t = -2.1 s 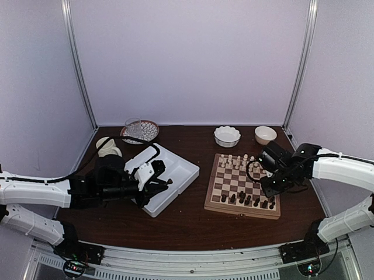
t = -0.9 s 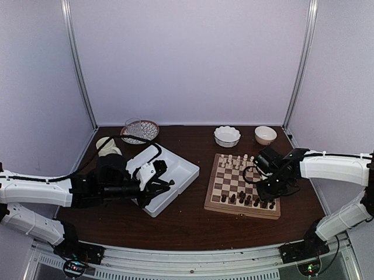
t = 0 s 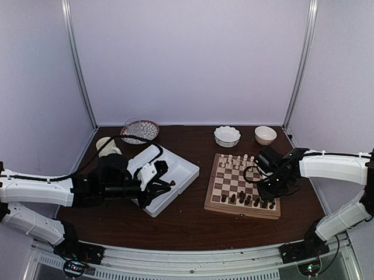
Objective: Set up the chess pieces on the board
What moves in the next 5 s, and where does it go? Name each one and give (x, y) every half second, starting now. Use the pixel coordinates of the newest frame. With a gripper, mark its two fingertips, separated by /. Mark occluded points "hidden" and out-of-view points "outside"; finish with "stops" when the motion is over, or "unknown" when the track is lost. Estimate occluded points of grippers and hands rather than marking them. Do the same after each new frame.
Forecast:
dark chess rook: (171, 184) (171, 184) (172, 186) (174, 189) (178, 193) (185, 198) (188, 203) (189, 206) (190, 201) (194, 189) (201, 178)
robot's left gripper: (169, 186)/(170, 188) (169, 186)/(170, 189) (170, 188)/(170, 190) (171, 190)/(172, 192) (174, 198)/(175, 200) (183, 200)/(183, 202) (185, 205)/(186, 208) (187, 207)/(187, 209) (186, 208)/(186, 211) (179, 188)/(180, 202) (183, 171)/(188, 179)
robot's right gripper: (263, 197)/(266, 196) (262, 196)/(268, 194) (259, 176)/(266, 174) (207, 163)/(215, 158) (196, 189)/(203, 171) (194, 209)/(196, 189) (192, 209)/(192, 196) (191, 208)/(191, 201) (191, 207)/(190, 203) (198, 190)/(199, 185) (202, 182)/(204, 177)

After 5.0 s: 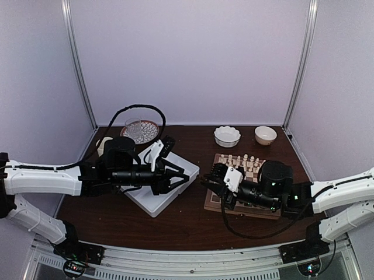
dark chess rook: (201, 178) (198, 179) (198, 178) (197, 180) (198, 181) (198, 182) (209, 189) (214, 194) (216, 196) stops
robot's left gripper: (184, 171)/(189, 178) (189, 171)/(194, 176) (190, 174)/(193, 178) (195, 178)/(198, 181) (196, 181)/(197, 182) (194, 177)/(196, 178) (206, 185)/(208, 186) (213, 189)/(215, 191) (214, 193)/(215, 194) (215, 194)/(217, 196) (214, 193)/(218, 196)
robot's right gripper: (201, 183)/(204, 178) (199, 184)/(201, 179) (199, 184)/(202, 180) (199, 187)/(201, 182) (199, 187)/(201, 183) (204, 180)/(214, 165) (235, 153)/(257, 147) (253, 144)/(275, 148) stops

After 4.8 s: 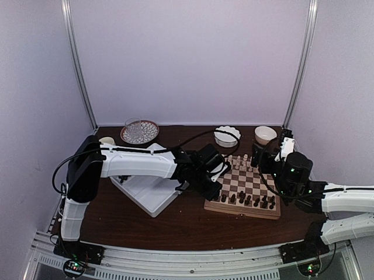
dark chess pawn: hidden hidden (126, 173) (126, 173) (126, 173) hidden hidden (124, 184) hidden hidden hidden
dark chess pawn: (122, 179) (122, 179) (122, 179) (122, 179) (122, 179) (122, 180) (122, 186) (124, 192) (124, 194) stops
dark chess pawn: (126, 177) (126, 177) (126, 177) (126, 177) (126, 177) (125, 178) (125, 183) (125, 188) (125, 191) stops
robot's left gripper: (214, 193)/(218, 196) (214, 193)/(218, 196) (199, 176)/(206, 182) (135, 162)/(144, 166) (133, 169)/(141, 172) (138, 175)/(143, 177) (139, 177)/(141, 178) (140, 176)/(147, 178) (127, 180)/(134, 182) (127, 186)/(132, 188) (129, 188)/(131, 188)
robot's right gripper: (254, 145)/(274, 149) (253, 146)/(273, 150) (252, 146)/(273, 150) (250, 148)/(271, 151) (247, 149)/(268, 152) (246, 151)/(267, 152) stops

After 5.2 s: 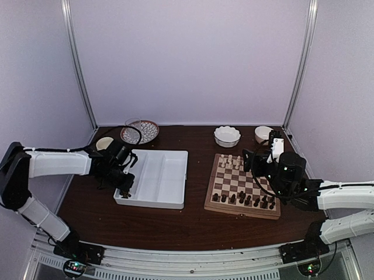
robot's left gripper: (129, 185)/(130, 185) (125, 180)/(134, 184) (122, 190)/(133, 195) (127, 191)/(134, 195) (125, 187)/(128, 188) (121, 183)/(129, 186) (123, 189)/(131, 193) (127, 189)/(131, 191) (125, 182)/(130, 185) (125, 182)/(132, 186) (129, 184)/(133, 186)

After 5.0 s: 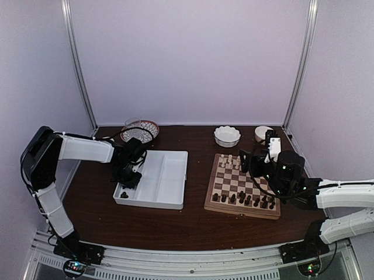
dark chess pawn: (124, 196) (124, 196) (128, 198) (134, 200) (134, 200) (134, 200) (133, 199) (131, 198) stops
robot's left gripper: (129, 184)/(133, 186) (124, 187)/(132, 191) (123, 190)/(130, 193) (124, 188)/(126, 189) (124, 180)/(129, 182) (129, 168)/(138, 171) (130, 166)/(139, 167) (132, 160)/(142, 160) (138, 159)/(144, 158) (137, 160)/(143, 160) (130, 161)/(136, 161)

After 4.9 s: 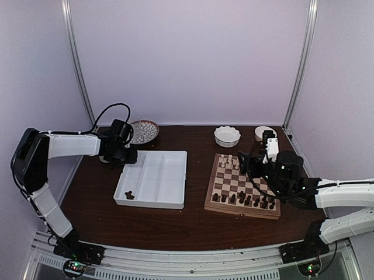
dark chess pawn: hidden hidden hidden hidden hidden hidden hidden hidden (191, 177) (197, 173) (201, 167)
robot's left gripper: (130, 159)/(136, 159) (144, 170)/(150, 173) (160, 175)/(164, 179) (162, 175)/(166, 180) (169, 182)/(172, 190) (174, 186)/(176, 194) (174, 185)/(176, 193) (173, 181)/(178, 197) (153, 158)/(170, 181) (158, 164)/(170, 178) (171, 180)/(176, 189)
robot's right gripper: (238, 153)/(259, 152) (216, 152)/(236, 147) (209, 158)/(230, 152) (197, 174)/(207, 170) (183, 184)/(189, 183) (174, 187)/(178, 185) (171, 192)/(174, 190) (174, 191)/(176, 190) (191, 178)/(192, 177) (196, 173)/(198, 172) (201, 167)/(203, 166)

